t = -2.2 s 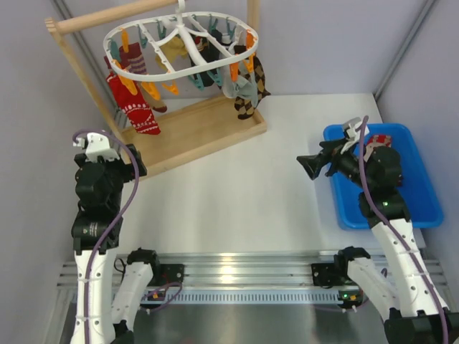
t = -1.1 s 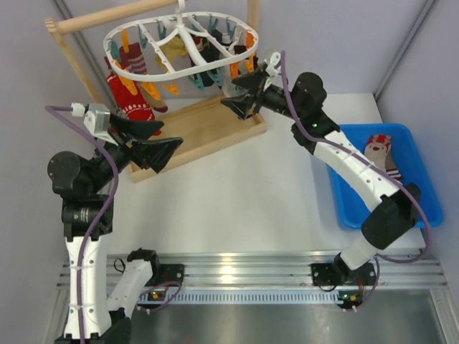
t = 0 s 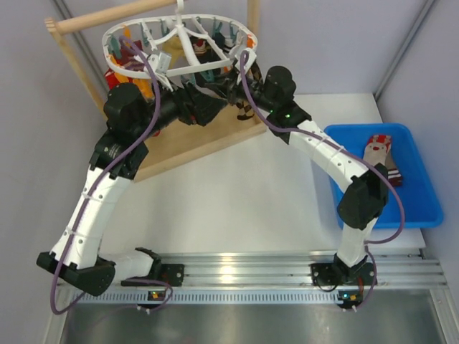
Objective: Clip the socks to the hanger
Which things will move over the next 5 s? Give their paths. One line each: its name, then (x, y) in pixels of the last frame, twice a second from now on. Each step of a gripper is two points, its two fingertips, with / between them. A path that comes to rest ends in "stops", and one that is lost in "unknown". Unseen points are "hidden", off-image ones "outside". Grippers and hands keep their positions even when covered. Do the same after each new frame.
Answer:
robot's left gripper: (205, 95)/(225, 99) (193, 87)/(213, 80) (198, 78)/(213, 71) (200, 74)/(214, 68) (199, 71)/(211, 67) (203, 68)/(209, 66) (206, 68)/(211, 66) stops
robot's right gripper: (207, 82)/(208, 81) (209, 80)/(210, 78) (207, 82)/(209, 80) (207, 84)/(208, 82) (207, 84)/(208, 82) (209, 82)/(210, 80) (213, 98)/(223, 83) (249, 103)/(264, 83) (222, 86)/(230, 72) (211, 86)/(217, 75) (211, 81)/(213, 78)

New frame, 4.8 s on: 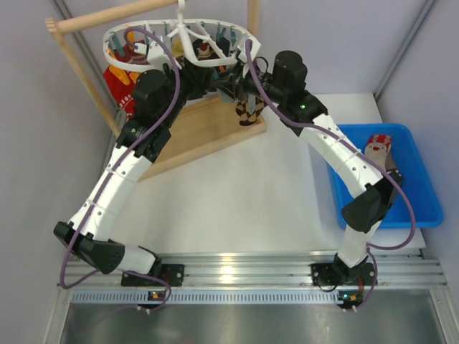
beige reindeer sock with red cuff: (376, 156) (376, 156) (376, 156) (376, 156) (376, 156) (376, 156) (376, 156) (376, 156) (376, 156) (373, 158) (368, 173)
robot's left gripper: (207, 70)/(211, 69) (207, 70)/(211, 69) (206, 70)/(212, 68) (205, 70)/(214, 67) (210, 69)/(211, 69) (212, 72)/(214, 71) (213, 73)/(215, 73) (214, 76)/(216, 75) stops
robot's right gripper: (211, 82)/(213, 78) (210, 81)/(212, 77) (210, 79)/(212, 76) (209, 78)/(211, 74) (210, 78)/(212, 75) (235, 110)/(250, 83) (342, 146)/(363, 135) (372, 186)/(379, 169) (375, 188)/(376, 174) (368, 175)/(368, 175) (378, 195)/(379, 181)

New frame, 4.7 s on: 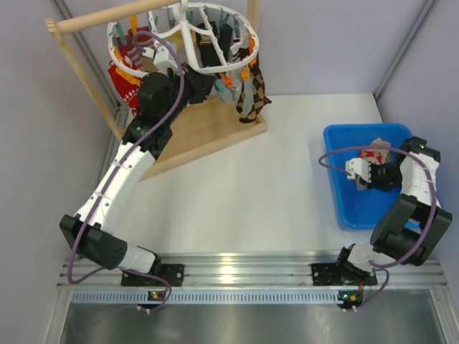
beige reindeer sock with red cuff: (368, 169) (368, 176) (368, 180) (368, 180) (368, 170) (349, 140) (278, 137) (243, 130) (235, 120) stops
robot's right gripper: (367, 187)/(367, 187) (379, 161)/(387, 153) (360, 153)/(369, 152) (365, 161)/(371, 160) (369, 157)/(369, 157) (358, 115)/(359, 115) (265, 120)/(265, 120) (235, 119)/(235, 118) (230, 106)/(230, 106) stops

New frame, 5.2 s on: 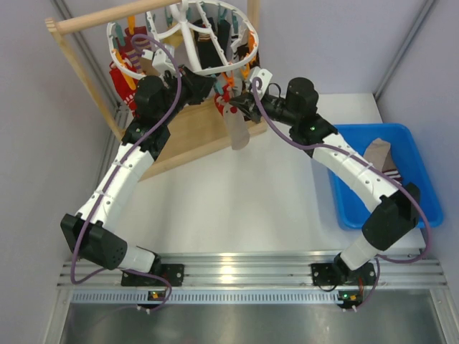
beige reindeer sock with red cuff: (232, 118) (234, 116) (232, 109) (223, 107) (217, 107) (217, 107) (218, 104) (219, 103) (219, 103) stops
robot's left gripper: (213, 79)/(215, 79) (210, 81)/(217, 80) (186, 73)/(196, 72) (176, 74)/(187, 72) (176, 75)/(186, 73) (175, 75)/(186, 74) (176, 77)/(187, 75) (180, 86)/(194, 82) (181, 80)/(194, 76) (186, 76)/(192, 73) (189, 76)/(194, 74)
robot's right gripper: (229, 101)/(229, 101) (227, 94)/(227, 93) (231, 90)/(232, 90) (229, 98)/(236, 84) (206, 98)/(212, 82) (192, 93)/(200, 80) (189, 88)/(194, 79) (188, 85)/(190, 83) (187, 86)/(189, 84) (189, 86)/(190, 83) (189, 93)/(194, 84)

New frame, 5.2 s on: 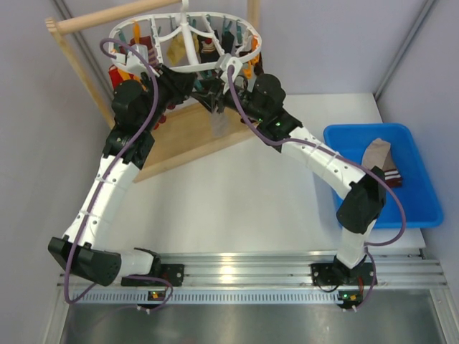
beige reindeer sock with red cuff: (372, 164) (372, 164) (372, 164) (372, 164) (372, 164) (372, 164) (371, 165) (368, 167) (365, 169) stops
robot's right gripper: (189, 92)/(194, 84) (193, 85)/(194, 83) (192, 82)/(193, 81) (191, 103)/(202, 83) (275, 101)/(296, 78) (370, 169)/(380, 157) (369, 192)/(369, 178) (357, 181)/(357, 180) (345, 173)/(349, 164) (355, 177)/(354, 163) (350, 172)/(350, 172)

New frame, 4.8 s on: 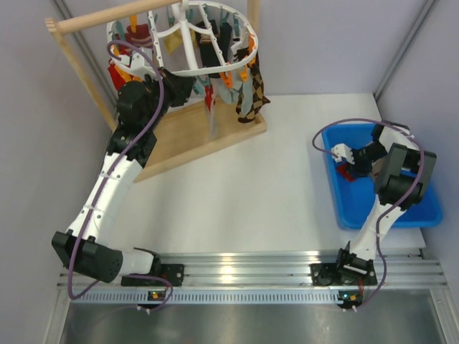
beige reindeer sock with red cuff: (212, 110) (214, 110) (214, 109) (213, 109) (213, 107) (213, 106) (215, 108) (217, 104) (223, 103) (227, 106) (229, 105)
beige reindeer sock with red cuff: (361, 170) (351, 163) (292, 139) (225, 131) (205, 121) (201, 117) (198, 117) (203, 110) (212, 105) (217, 106) (218, 107)
robot's left gripper: (191, 78)/(192, 78) (191, 78)/(192, 78) (191, 78)/(193, 78) (192, 78)/(193, 77) (189, 78)/(190, 77) (188, 78)/(189, 78) (189, 79)/(190, 79) (187, 81)/(195, 79) (170, 80)/(180, 79) (175, 86)/(183, 84) (169, 84)/(175, 82)
robot's right gripper: (350, 178)/(348, 170) (353, 166)/(353, 166) (302, 116)/(303, 116) (214, 127)/(215, 127) (201, 111)/(201, 111) (199, 107)/(199, 107) (197, 102)/(197, 102) (199, 96)/(199, 96) (215, 86)/(215, 86) (218, 89)/(218, 89) (218, 89)/(218, 88)

